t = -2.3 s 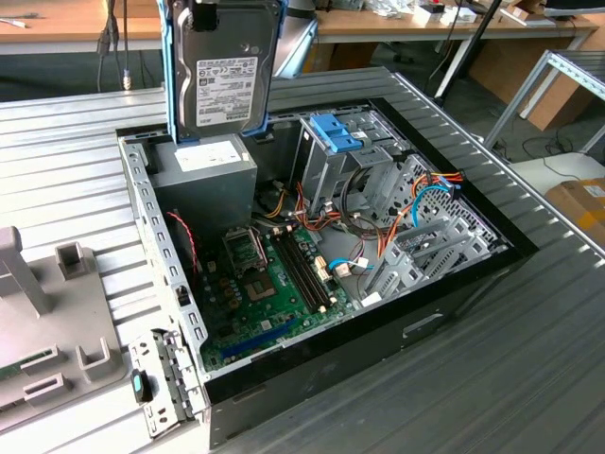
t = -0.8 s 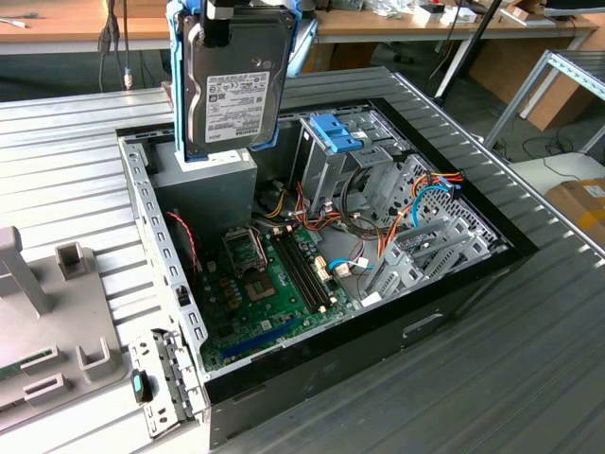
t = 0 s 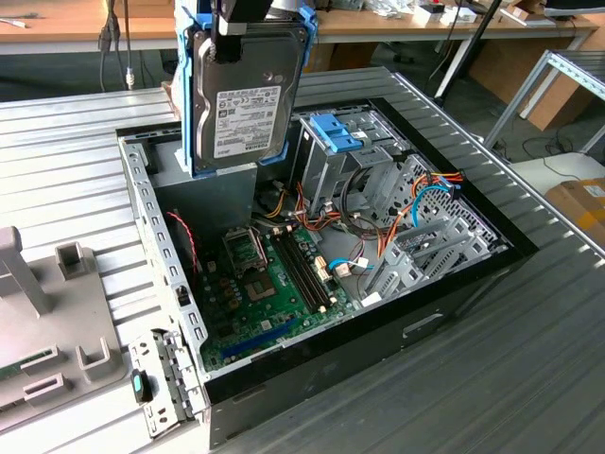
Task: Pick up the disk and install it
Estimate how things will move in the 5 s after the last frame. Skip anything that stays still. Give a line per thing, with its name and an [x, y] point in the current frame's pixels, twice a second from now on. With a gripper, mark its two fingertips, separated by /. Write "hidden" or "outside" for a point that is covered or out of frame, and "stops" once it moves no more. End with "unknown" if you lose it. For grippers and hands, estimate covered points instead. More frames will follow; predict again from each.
hard disk in blue caddy: [244, 96] [250, 102] [256, 108] [261, 113] [262, 114] [270, 113] [284, 111] [297, 109] [306, 108] [314, 107] [322, 107]
gripper: [214, 44]/[227, 62] [220, 52]/[234, 71] [225, 59]/[239, 79] [229, 64]/[243, 84] [229, 64]/[244, 84] [237, 63]/[251, 83] [256, 62]/[271, 81] [269, 60]/[284, 79] [286, 59]/[301, 77] [301, 57]/[317, 75] [312, 56]/[328, 74]

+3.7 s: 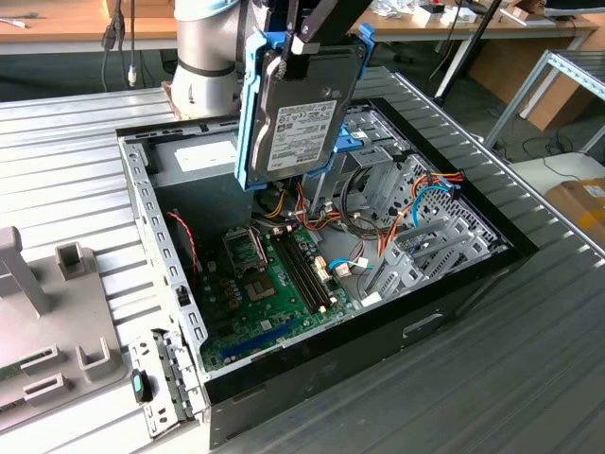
hard disk in blue caddy: [302, 108] [309, 107] [317, 107] [325, 106] [333, 106] [336, 110] [340, 114] [344, 118] [347, 121] [349, 124] [352, 127]
gripper: [273, 60]/[288, 79] [293, 58]/[309, 76] [308, 57]/[324, 74] [313, 56]/[329, 74] [315, 58]/[331, 75] [320, 64]/[337, 82] [326, 69]/[343, 88] [327, 70]/[344, 89] [327, 70]/[344, 89] [328, 71]/[345, 90] [332, 76]/[350, 95]

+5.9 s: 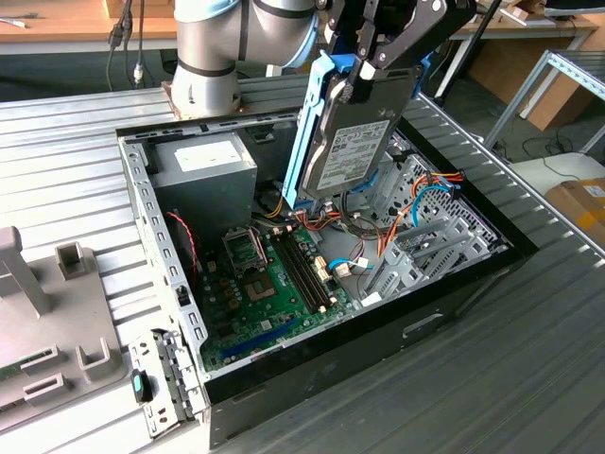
hard disk in blue caddy: [354, 130] [359, 135] [363, 140] [366, 143] [368, 145] [368, 145] [371, 145] [377, 145] [383, 144] [393, 142] [402, 140]
gripper: [336, 80]/[354, 99] [339, 83]/[357, 103] [346, 90]/[364, 110] [349, 93]/[368, 113] [350, 94]/[369, 115] [350, 94]/[370, 115] [352, 94]/[371, 115] [359, 93]/[378, 114] [366, 92]/[386, 112] [375, 91]/[395, 111] [389, 89]/[408, 108]

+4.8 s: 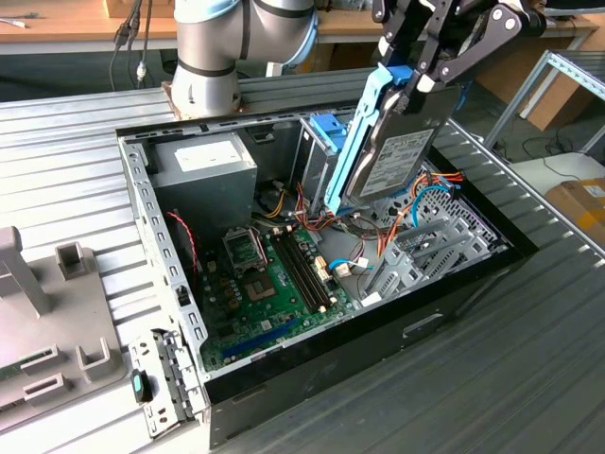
hard disk in blue caddy: [401, 140] [404, 139] [406, 139] [406, 139] [413, 146] [420, 148] [437, 152] [449, 166] [454, 168] [461, 170] [468, 172]
gripper: [384, 89]/[403, 109] [392, 88]/[411, 108] [392, 88]/[412, 107] [392, 88]/[412, 108] [398, 93]/[418, 113] [404, 97]/[424, 117] [417, 95]/[437, 115] [443, 115]/[465, 136] [449, 118]/[472, 139] [467, 116]/[489, 136] [476, 120]/[498, 139]

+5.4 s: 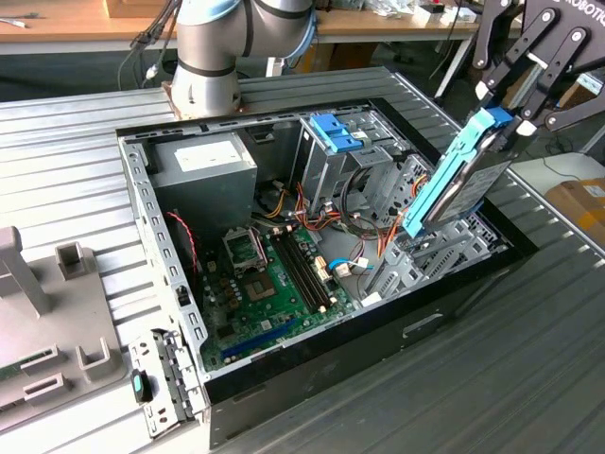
hard disk in blue caddy: [474, 173] [473, 176] [472, 178] [471, 181] [470, 184] [468, 187] [465, 190] [458, 196] [451, 205] [446, 213] [443, 217]
gripper: [478, 125]/[499, 144] [481, 127]/[502, 146] [478, 134]/[499, 153] [478, 135]/[498, 154] [479, 140]/[498, 159] [474, 148]/[492, 166] [473, 147]/[491, 166] [463, 156]/[481, 174] [460, 160]/[477, 179] [451, 175]/[467, 193] [449, 178]/[464, 196]

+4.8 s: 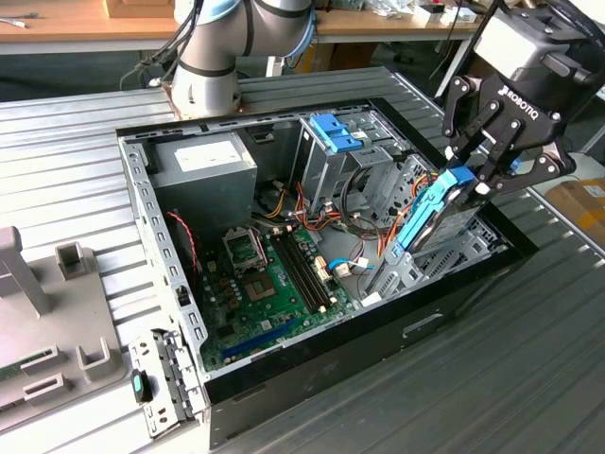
hard disk in blue caddy: [444, 215] [440, 221] [437, 226] [435, 230] [426, 244] [414, 262] stops
gripper: [449, 178]/[465, 196] [445, 183]/[461, 201] [439, 192]/[454, 210] [437, 195]/[452, 213] [434, 200]/[449, 218] [434, 200]/[449, 218] [432, 198]/[451, 220] [432, 198]/[451, 221] [435, 197]/[453, 219] [438, 196]/[457, 218] [447, 192]/[466, 214]

